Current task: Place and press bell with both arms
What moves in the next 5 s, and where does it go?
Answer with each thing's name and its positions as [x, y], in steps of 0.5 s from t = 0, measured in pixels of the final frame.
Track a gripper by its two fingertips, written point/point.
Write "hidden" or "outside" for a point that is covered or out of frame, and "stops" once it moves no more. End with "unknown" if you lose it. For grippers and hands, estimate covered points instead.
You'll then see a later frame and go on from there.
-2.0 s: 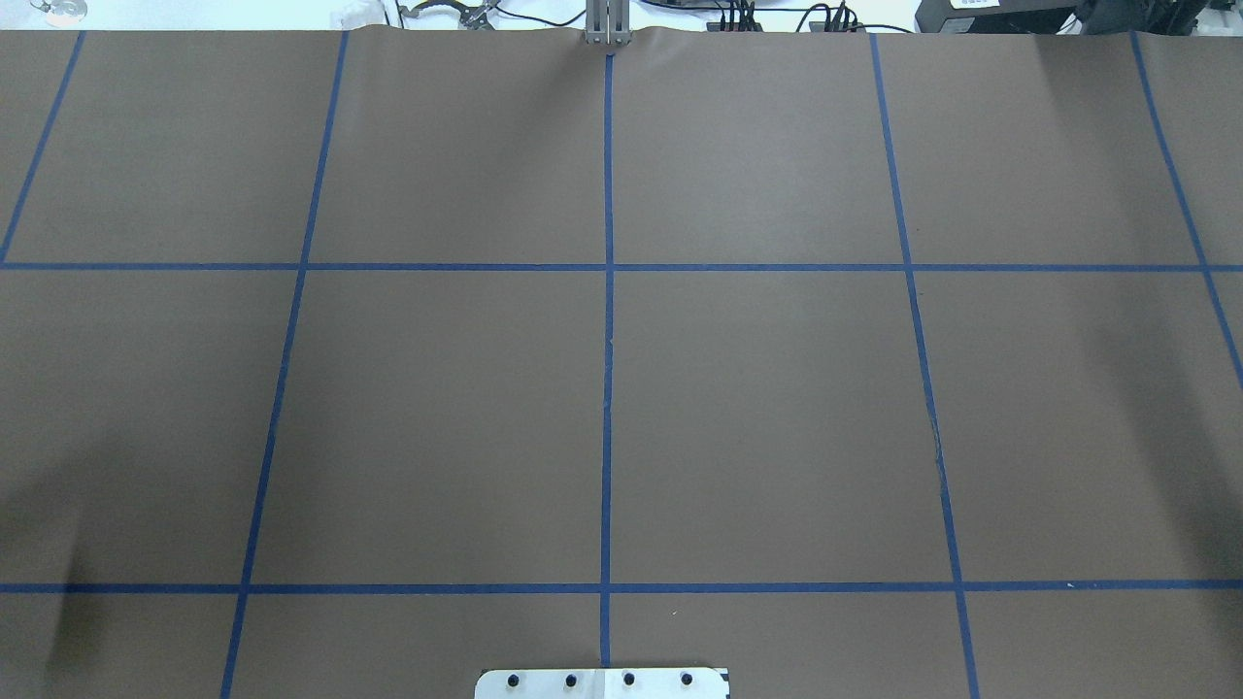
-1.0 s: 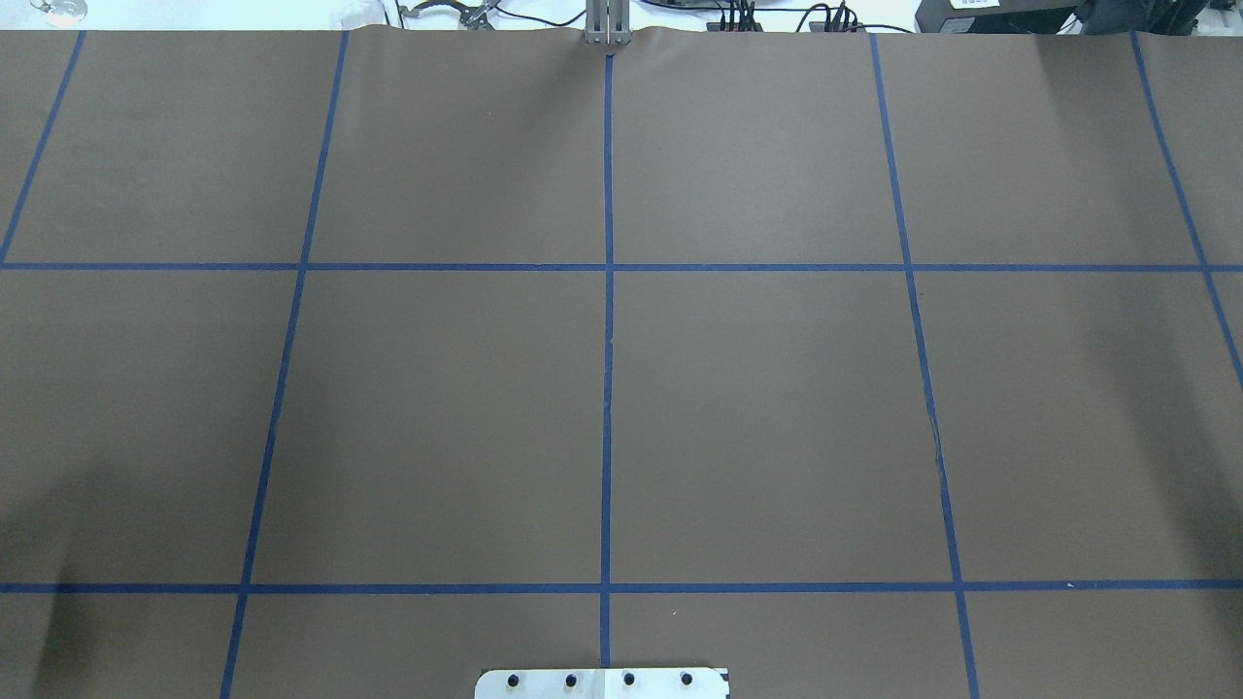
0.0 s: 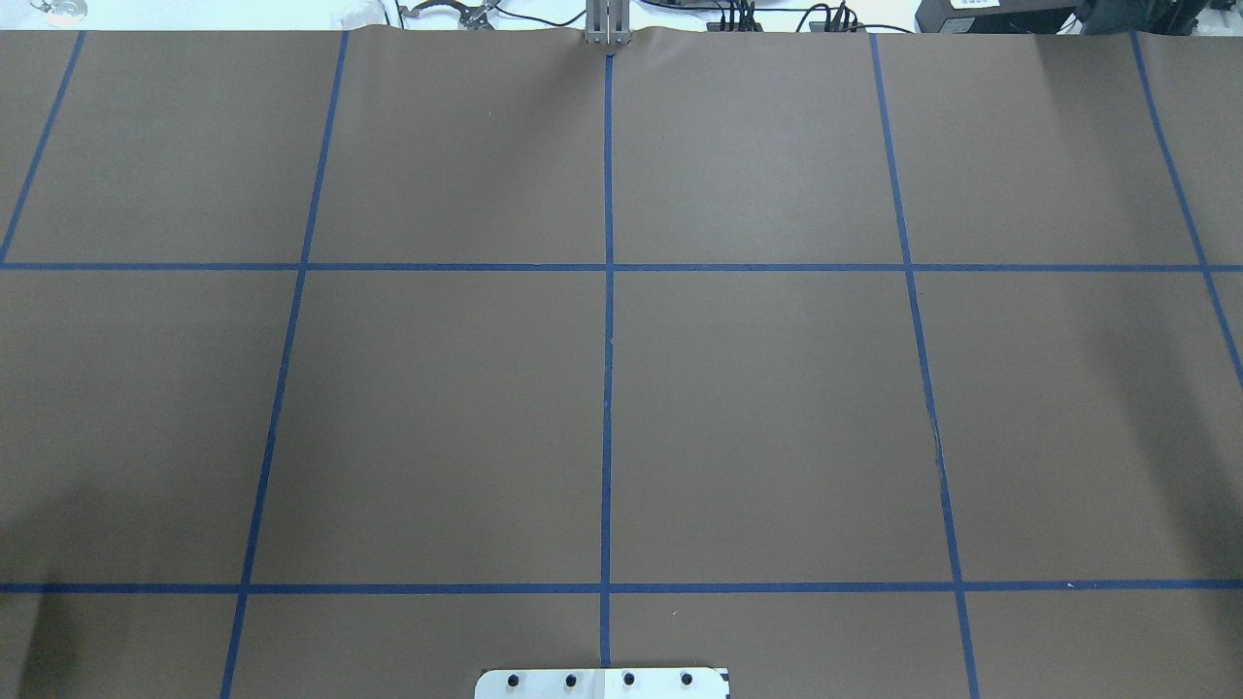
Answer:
robot's left gripper: outside outside outside outside outside outside outside outside outside outside/[2, 166] [186, 170]/[240, 154]

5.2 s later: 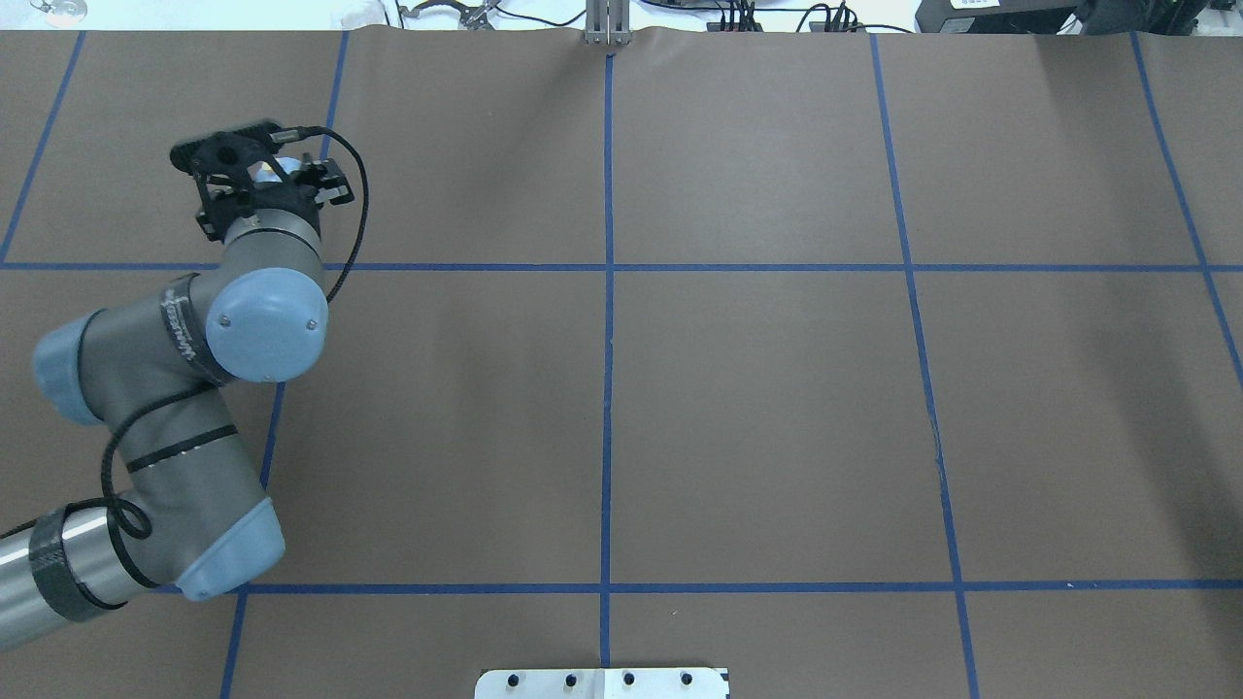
light blue bell: [278, 181] [434, 217] [565, 228] [614, 258] [643, 289] [647, 312] hidden hidden [645, 328] stops
robot's left gripper: [250, 173]/[304, 159] [416, 196]/[466, 194] [546, 208]/[594, 214] [607, 236]/[654, 246] [628, 265]/[672, 278] [632, 289]/[676, 303] [632, 295]/[675, 309] [627, 299]/[693, 320] [637, 242]/[707, 263] [529, 140]/[598, 159] [350, 72]/[422, 94]
robot's right gripper: outside outside outside outside outside outside outside outside outside outside [1127, 194]/[1205, 211]

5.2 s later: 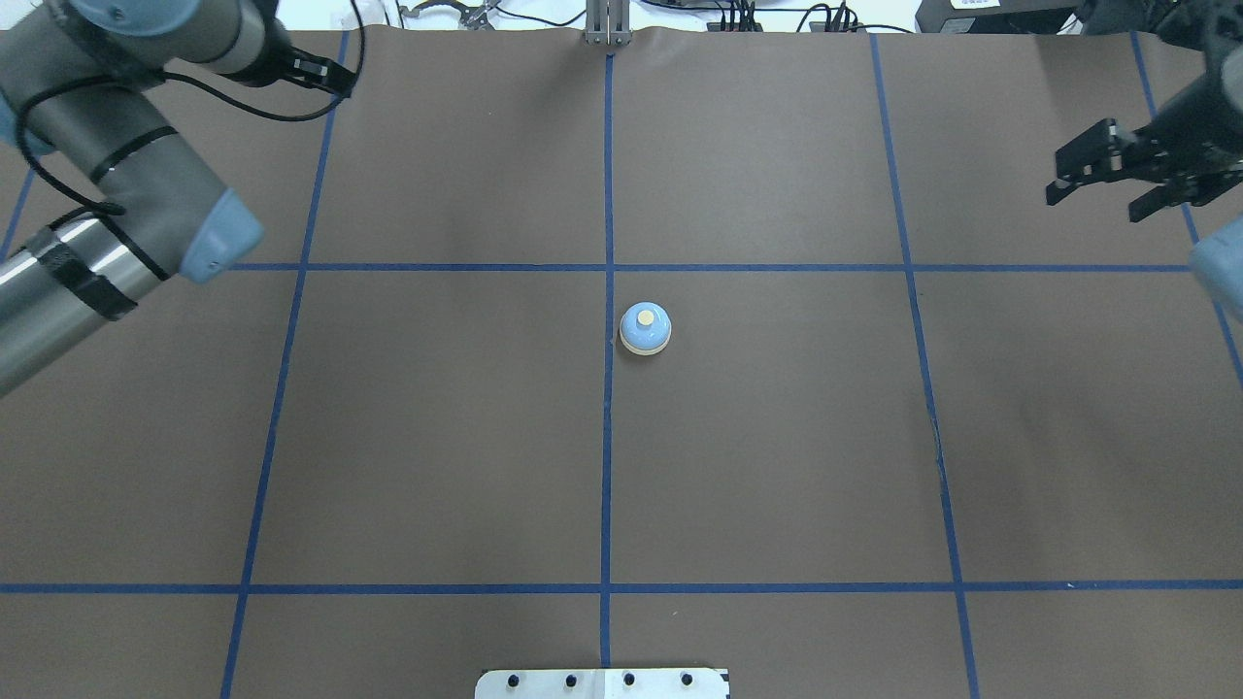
robot's left gripper: [272, 65]/[344, 89] [145, 98]/[221, 117] [51, 108]/[127, 142] [12, 122]/[89, 162] [20, 134]/[94, 172] [25, 133]/[100, 170] [27, 133]/[101, 170] [27, 132]/[102, 170] [26, 132]/[101, 170] [12, 125]/[88, 163] outside
robot's right gripper: [1056, 199]/[1134, 214] [901, 235]/[978, 244] [765, 277]/[842, 288] [691, 293]/[740, 302] [659, 310]/[661, 311] [644, 314]/[644, 314] [652, 320]/[652, 320] [652, 322]/[652, 322] [646, 282]/[646, 282] [727, 254]/[773, 260] [916, 235]/[995, 236]

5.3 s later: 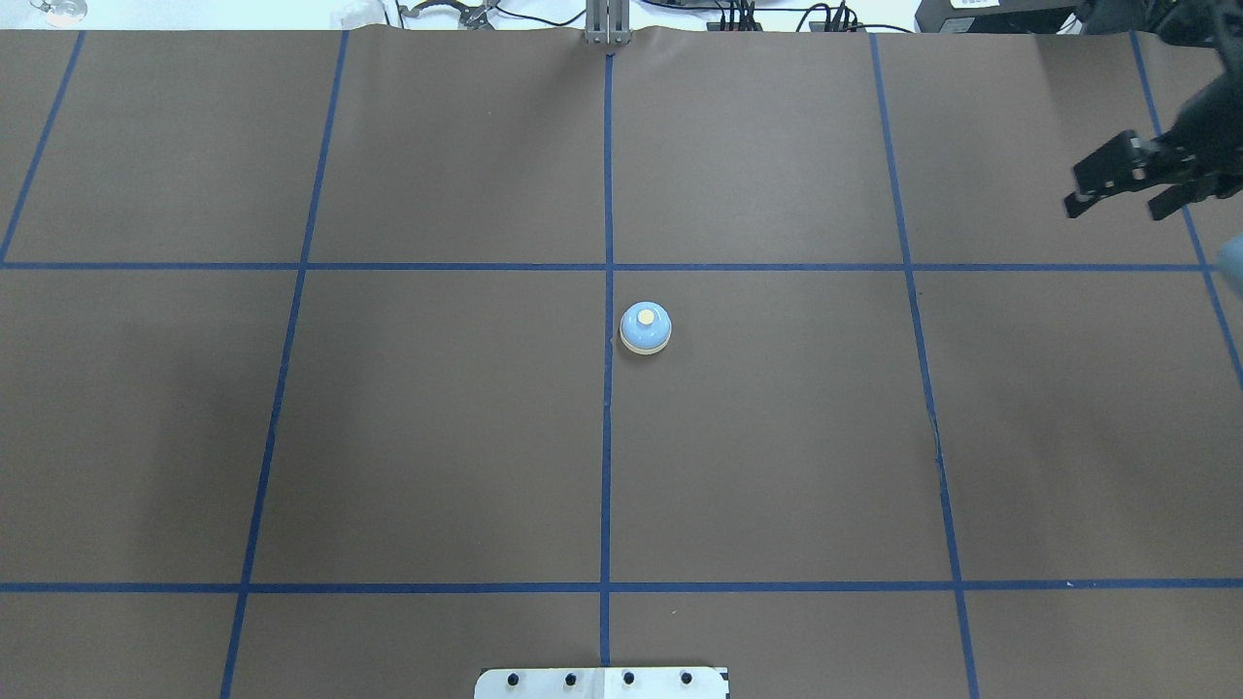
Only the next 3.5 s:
robot's right gripper: [1061, 215]/[1140, 217] outside outside outside stops

